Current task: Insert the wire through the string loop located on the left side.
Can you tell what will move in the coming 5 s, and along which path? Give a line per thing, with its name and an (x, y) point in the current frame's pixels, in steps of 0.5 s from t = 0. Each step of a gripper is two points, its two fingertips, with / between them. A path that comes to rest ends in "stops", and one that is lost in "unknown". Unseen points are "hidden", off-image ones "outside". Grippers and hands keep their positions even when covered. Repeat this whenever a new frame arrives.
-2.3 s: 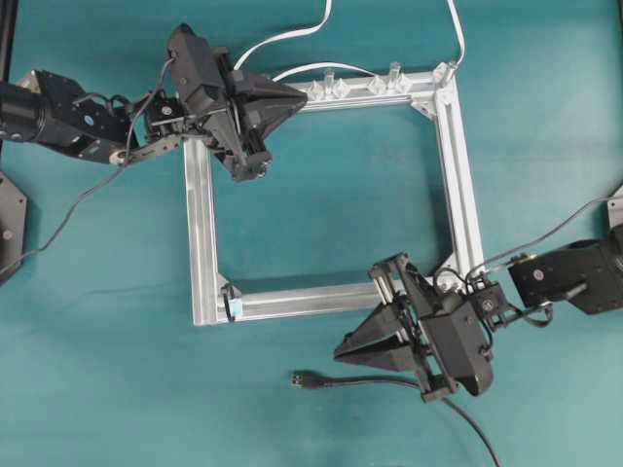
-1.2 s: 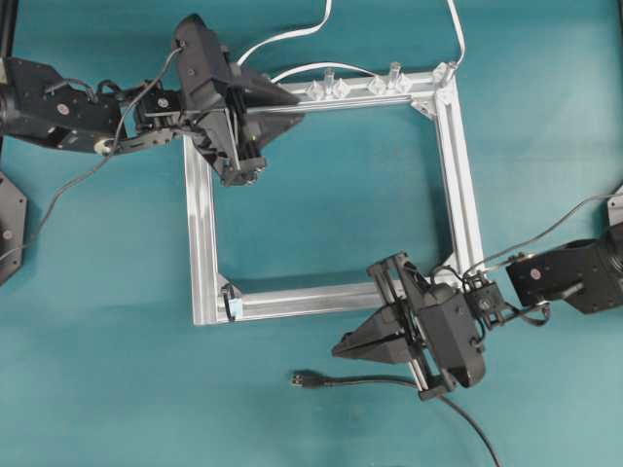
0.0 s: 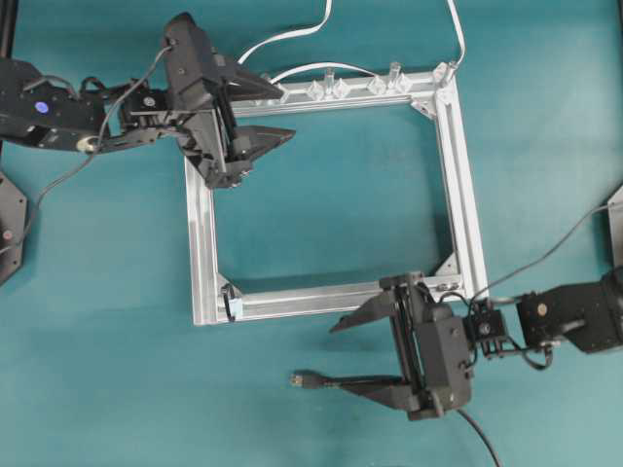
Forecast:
black USB cable: (402, 383) (402, 383) (402, 383) (402, 383) (403, 387) (406, 388) (413, 379) (418, 372) (421, 369) (427, 356) (436, 332)
robot's left gripper: (279, 88)/(295, 138) (268, 91)/(284, 140) (268, 91)/(283, 140) (268, 91)/(283, 140) (266, 92)/(282, 141) (266, 94)/(281, 142) (269, 104)/(283, 153) (262, 109)/(274, 160) (254, 113)/(265, 164) (250, 120)/(260, 172) (234, 150)/(240, 203)
robot's right gripper: (347, 396)/(334, 329) (339, 417)/(328, 353) (342, 411)/(332, 353) (342, 413)/(333, 356) (342, 399)/(340, 388) (345, 400)/(343, 391) (343, 394)/(341, 385) (341, 384)/(339, 374) (340, 376)/(338, 365) (338, 362)/(336, 352) (332, 320)/(331, 310)

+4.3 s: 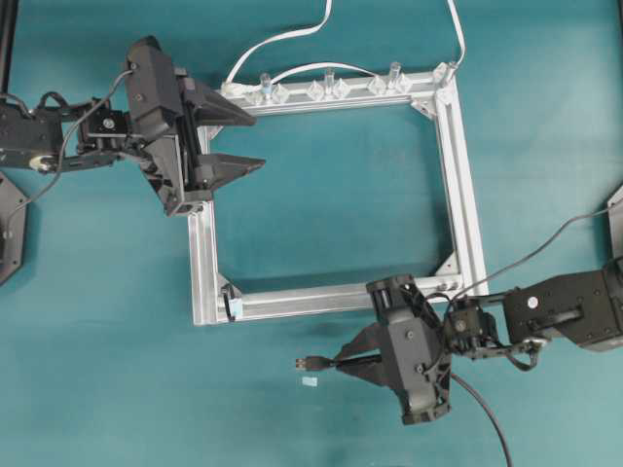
black USB cable: (423, 365) (433, 341) (440, 322) (440, 320) (439, 320) (436, 321) (422, 320) (407, 319) (393, 318) (377, 317) (365, 315)
robot's left gripper: (252, 117)/(263, 168) (241, 137)/(249, 190) (218, 177)/(219, 231) (198, 181)/(198, 235) (196, 186)/(195, 241) stops
robot's right gripper: (340, 371)/(338, 361) (333, 333)/(331, 323) (331, 309)/(329, 299) (331, 308)/(329, 298) (331, 308)/(330, 298) (331, 308)/(329, 298) (312, 312)/(310, 302) (295, 310)/(293, 300) (275, 310)/(274, 300) (254, 309)/(253, 299) (239, 311)/(237, 301)

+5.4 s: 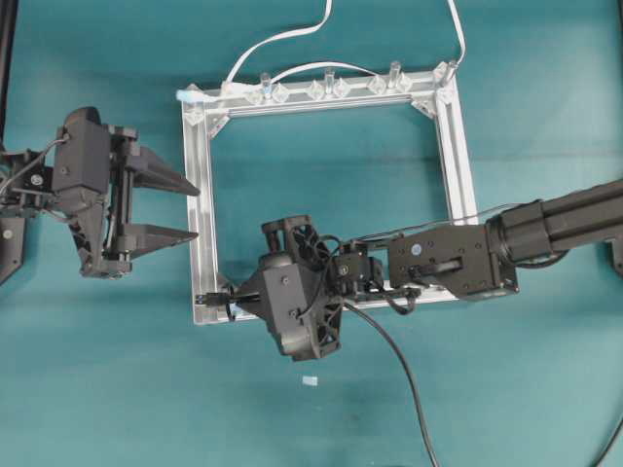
black USB cable: (362, 313) (362, 313) (362, 313) (362, 313) (362, 313) (362, 313) (362, 313) (362, 313) (365, 317) (369, 331) (357, 358)
robot's left gripper: (195, 188)/(194, 243) (192, 220)/(185, 275) (183, 247)/(172, 301) (204, 266)/(196, 321) (214, 270)/(208, 334) (218, 285)/(215, 322) (213, 294)/(212, 312) (214, 291)/(212, 310) (213, 291)/(212, 310) (208, 290)/(206, 309) (161, 280)/(160, 299)
robot's right gripper: (237, 309)/(236, 299) (237, 308)/(236, 298) (237, 309)/(236, 299) (238, 309)/(236, 299) (238, 309)/(236, 299) (238, 309)/(236, 300) (236, 308)/(235, 299) (241, 309)/(240, 300) (247, 334)/(238, 277) stops

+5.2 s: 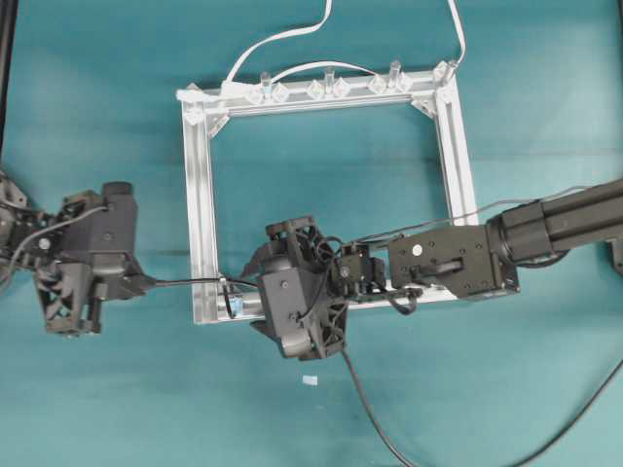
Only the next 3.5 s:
black USB cable: (350, 368) (343, 373) (338, 377) stops
robot's left gripper: (145, 277)/(143, 295) (129, 274)/(127, 293) (124, 255)/(119, 310) (133, 254)/(126, 311) (142, 216)/(134, 277) (129, 195)/(122, 256) (120, 193)/(113, 255) (117, 191)/(111, 251)
robot's right gripper: (249, 334)/(240, 277) (249, 335)/(240, 278) (249, 335)/(239, 278) (249, 334)/(240, 277) (236, 309)/(227, 247) (254, 292)/(247, 229) (269, 270)/(265, 207) (279, 267)/(276, 206)

